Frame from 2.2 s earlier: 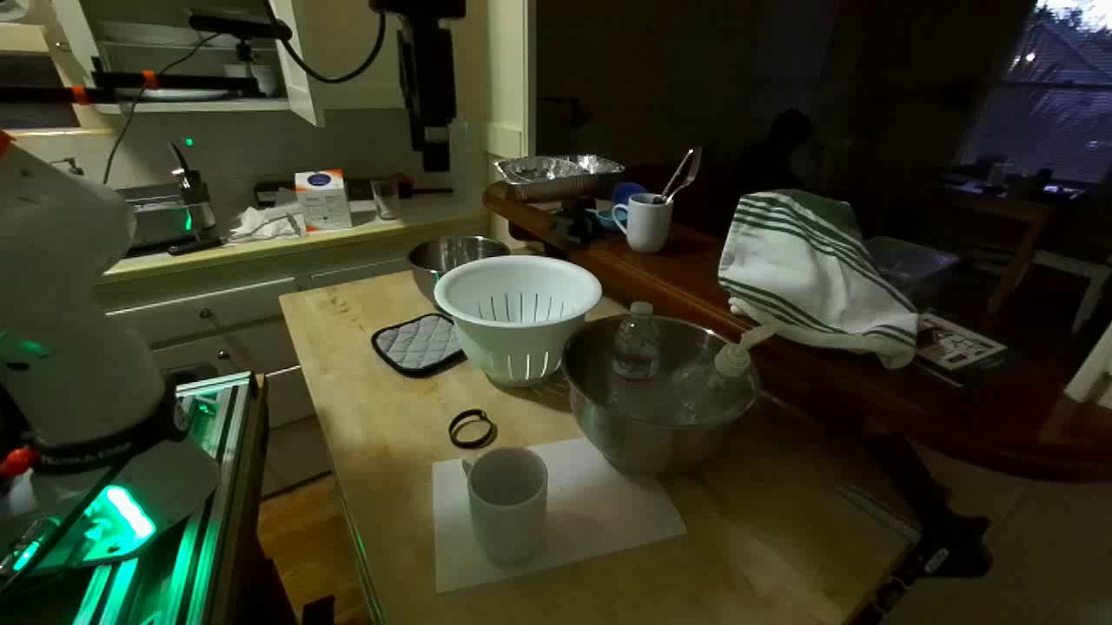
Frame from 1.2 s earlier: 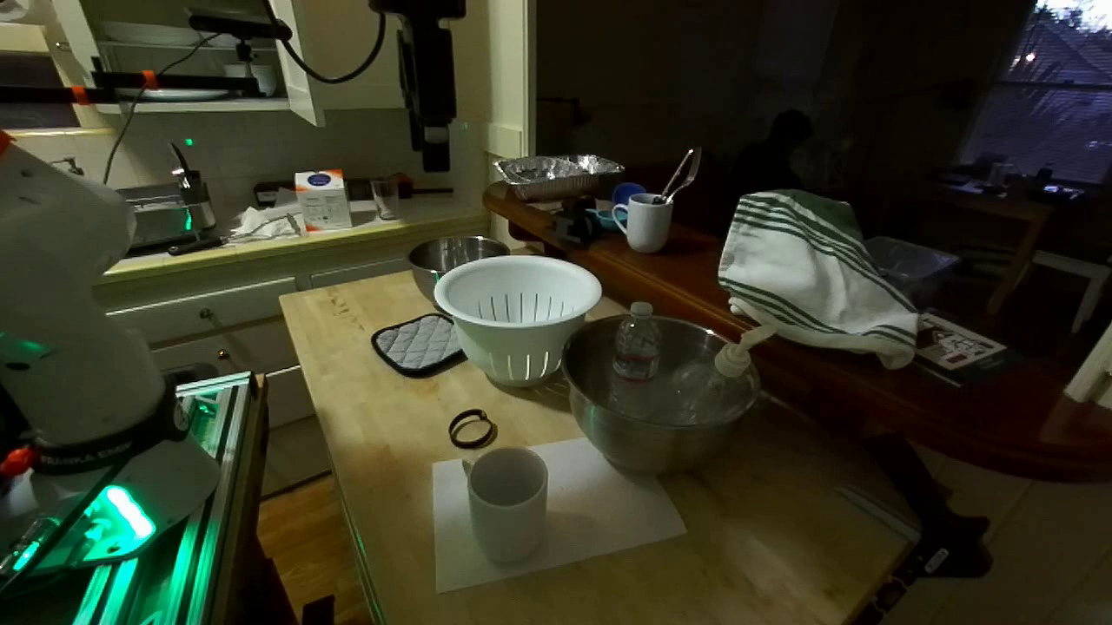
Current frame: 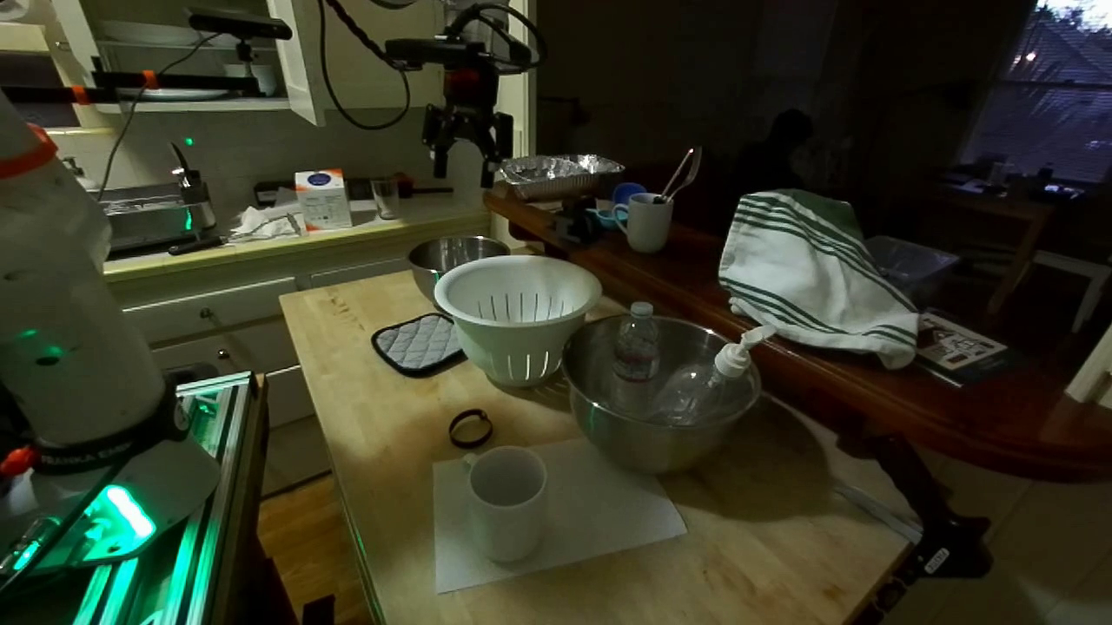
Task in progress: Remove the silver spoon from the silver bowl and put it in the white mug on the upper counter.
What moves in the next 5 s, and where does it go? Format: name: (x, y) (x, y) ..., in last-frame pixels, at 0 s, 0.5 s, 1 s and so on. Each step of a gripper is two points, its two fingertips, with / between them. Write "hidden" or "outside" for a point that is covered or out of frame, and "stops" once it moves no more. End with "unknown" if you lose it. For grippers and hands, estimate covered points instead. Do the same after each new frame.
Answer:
silver fork: (466, 271) (466, 271) (466, 271) (466, 271) (466, 271) (466, 271) (469, 272) (471, 271) (460, 249) (449, 210) (455, 188)
gripper: (486, 188)/(443, 180) (483, 210)/(436, 203) (477, 220)/(430, 218) (477, 230)/(430, 228) (480, 257)/(437, 258) (489, 267)/(448, 269) (489, 273)/(468, 274) (483, 271)/(473, 271) (470, 242)/(460, 243) (452, 195)/(440, 196) (461, 178)/(449, 180)

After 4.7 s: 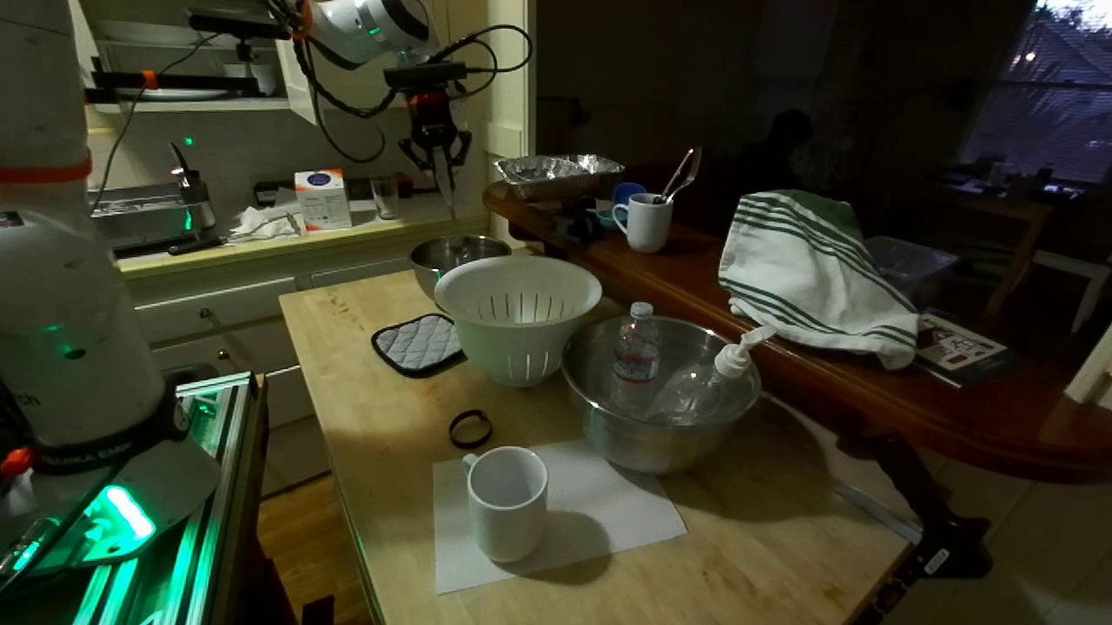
silver fork: (448, 198) (458, 183) (469, 165) (480, 148) hidden hidden hidden hidden hidden hidden hidden
gripper: (455, 187)/(443, 189) (462, 169)/(450, 172) (462, 156)/(450, 159) (485, 129)/(473, 133) (515, 93)/(504, 98) (513, 129)/(474, 137) (512, 174)/(461, 172) (504, 195)/(457, 196) (458, 250)/(418, 246) (467, 240)/(426, 240) (486, 244)/(444, 248)

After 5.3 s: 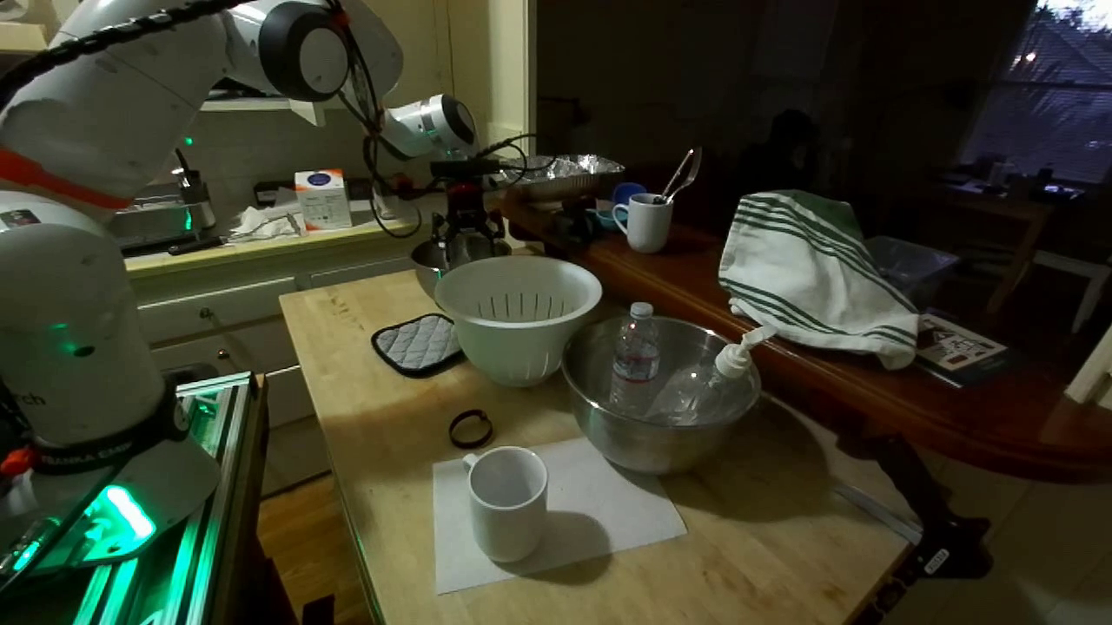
silver spoon: hidden hidden hidden hidden (448, 252) (440, 233) (431, 214) (445, 182) (475, 141) (505, 100) (546, 72)
gripper: (494, 255)/(453, 259) (493, 270)/(454, 273) (475, 280)/(451, 280) (455, 277)/(450, 277) (444, 235)/(442, 235) (440, 209)/(437, 209) (426, 192)/(423, 192) (434, 187)/(431, 187) (484, 148)/(481, 149) (523, 78)/(519, 78) (554, 59)/(550, 59)

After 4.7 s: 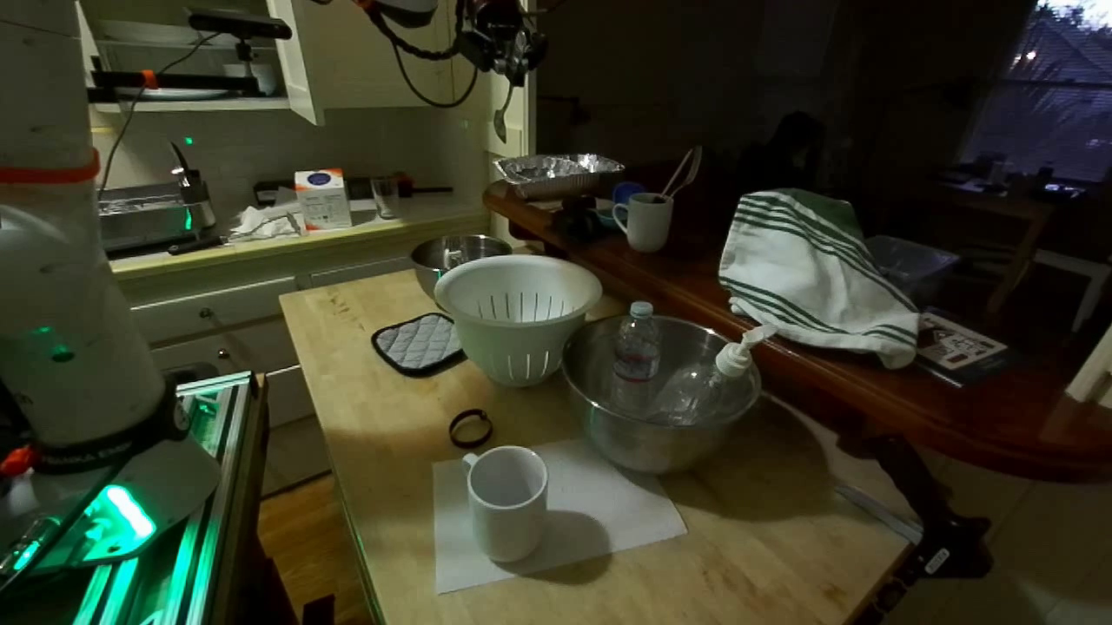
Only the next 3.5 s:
silver spoon: (509, 92) (567, 64) (653, 56) (669, 77) (677, 108) (677, 147) (675, 163) (670, 182)
gripper: (522, 79)/(519, 79) (591, 35)/(588, 36) (686, 37)/(684, 38) (694, 43)/(692, 43) (708, 98)/(706, 99) (704, 128)/(703, 128) (703, 143)/(702, 143) (697, 163)/(696, 163)

